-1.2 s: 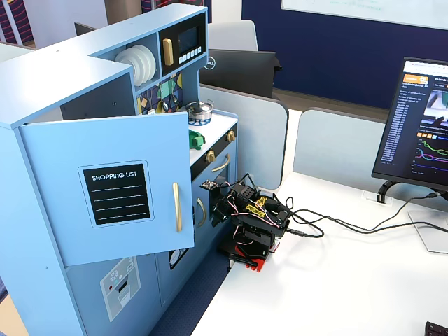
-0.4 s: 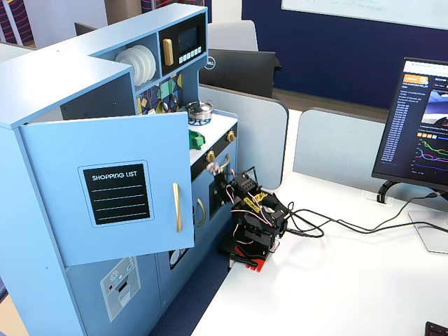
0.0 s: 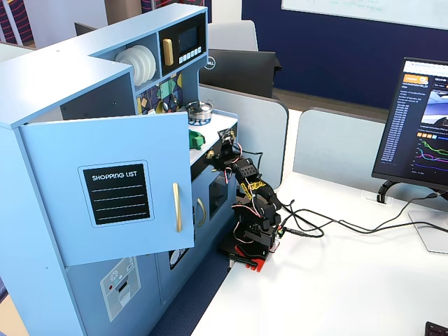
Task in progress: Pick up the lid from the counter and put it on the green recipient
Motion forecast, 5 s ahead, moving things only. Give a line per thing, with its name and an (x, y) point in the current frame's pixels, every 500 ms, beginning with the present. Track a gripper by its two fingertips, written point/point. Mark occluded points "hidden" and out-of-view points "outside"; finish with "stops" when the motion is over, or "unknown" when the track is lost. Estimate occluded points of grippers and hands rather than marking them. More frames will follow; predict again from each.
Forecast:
black robot gripper: (205, 161)/(206, 163) (199, 154)/(199, 157) (192, 148)/(192, 150) (189, 143)/(185, 147) (188, 140)/(181, 146) (183, 141)/(180, 144) (179, 137)/(176, 141) (175, 134)/(172, 137) (169, 135)/(166, 139) (166, 140)/(163, 144) (169, 135)/(163, 143)

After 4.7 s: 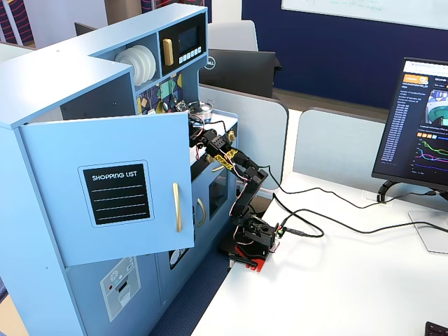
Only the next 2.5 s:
black robot gripper: (166, 141)/(163, 144) (171, 132)/(163, 143) (175, 127)/(167, 139) (190, 142)/(185, 154) (200, 194)/(202, 200) (210, 222)/(211, 225)

